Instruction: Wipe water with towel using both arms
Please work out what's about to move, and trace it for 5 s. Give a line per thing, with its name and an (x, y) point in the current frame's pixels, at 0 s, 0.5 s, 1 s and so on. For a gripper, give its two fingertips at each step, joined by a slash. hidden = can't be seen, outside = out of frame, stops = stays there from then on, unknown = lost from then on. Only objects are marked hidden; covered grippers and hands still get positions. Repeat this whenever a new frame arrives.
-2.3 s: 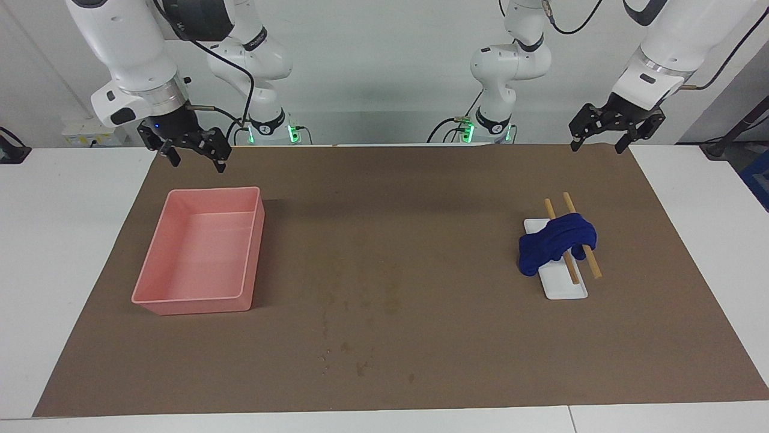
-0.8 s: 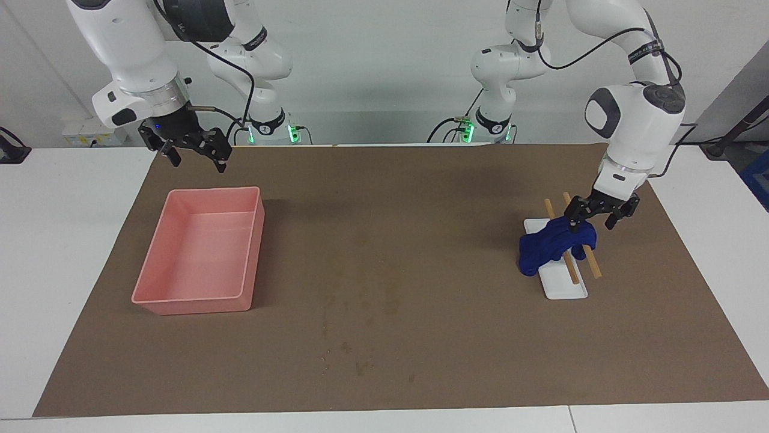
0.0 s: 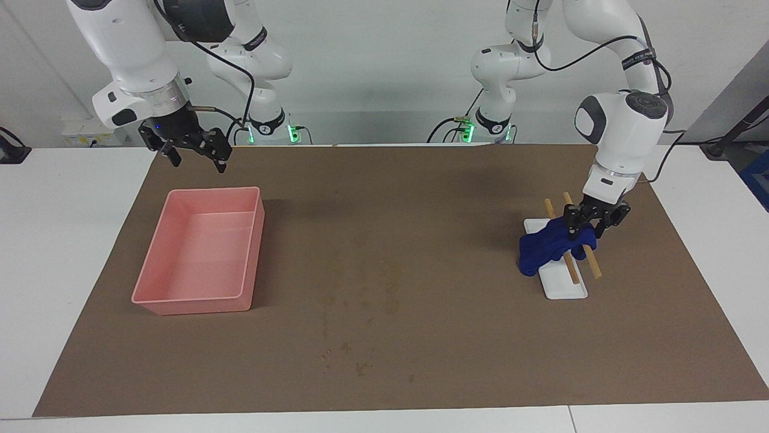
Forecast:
dark blue towel: (556, 243) (559, 235) (561, 224) (507, 210) (461, 206) (429, 207) (407, 196) (401, 189) (401, 188) (394, 188) (376, 180)
robot's left gripper: (579, 239)/(594, 238) (586, 237)/(593, 236) (582, 215)/(587, 212) (540, 199)/(539, 195) (482, 191)/(479, 186) (449, 188)/(443, 183) (421, 173)/(416, 167) (417, 157)/(412, 152) (419, 158)/(414, 152) (434, 162)/(415, 139) (479, 177)/(456, 152)
robot's right gripper: (180, 163)/(222, 169) (180, 162)/(222, 168) (181, 163)/(223, 169) (192, 162)/(232, 167) (272, 151)/(302, 161) (356, 141)/(373, 158) (396, 150)/(405, 170) (407, 154)/(417, 172) (408, 166)/(412, 173) (399, 173)/(403, 178) (382, 158)/(387, 164)

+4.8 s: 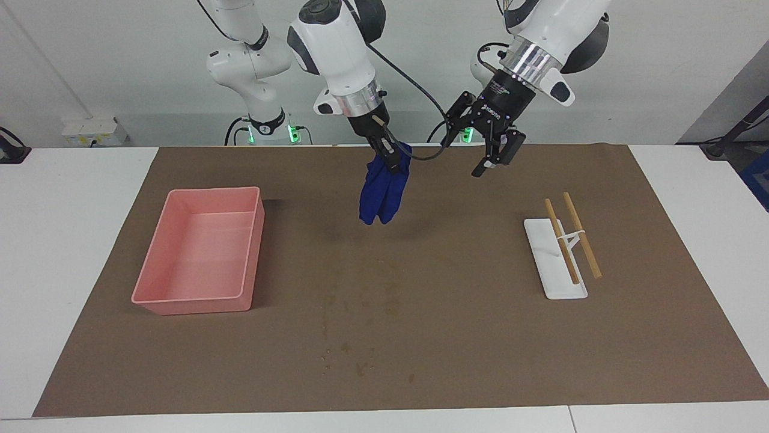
dark blue towel: (384, 185) (363, 170) (369, 183) (372, 195) (361, 220) (358, 249) (343, 243) (284, 205) (207, 201) (209, 230) (220, 236)
robot's left gripper: (475, 175)/(446, 148) (521, 184)/(508, 162) (551, 183)/(565, 168) (561, 180)/(598, 175) (562, 166)/(603, 166) (569, 159)/(610, 160) stops
robot's right gripper: (390, 166)/(395, 171) (366, 153)/(371, 158) (376, 165)/(382, 169) (375, 192)/(381, 195) (363, 217)/(369, 220) (360, 249)/(366, 251) (348, 236)/(355, 239) (281, 188)/(290, 190) (196, 188)/(205, 189) (206, 221)/(215, 222) (189, 210)/(222, 210)

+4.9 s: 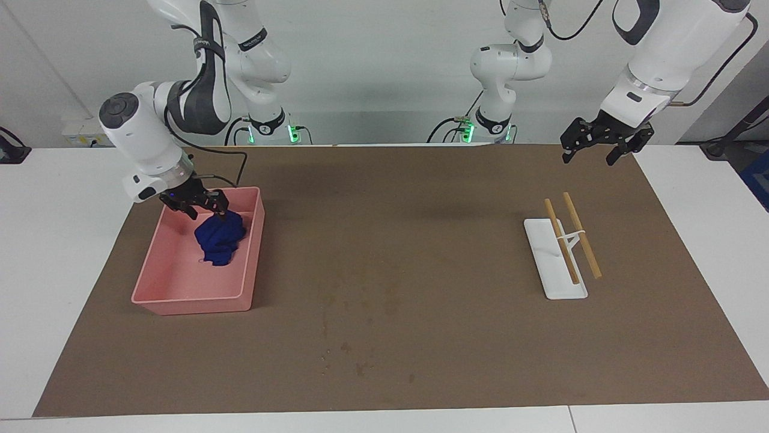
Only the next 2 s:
robot's right gripper: (198, 218)/(223, 218) (169, 181)/(210, 182) (170, 153)/(214, 156) (167, 147)/(211, 150) (165, 145)/(209, 148)

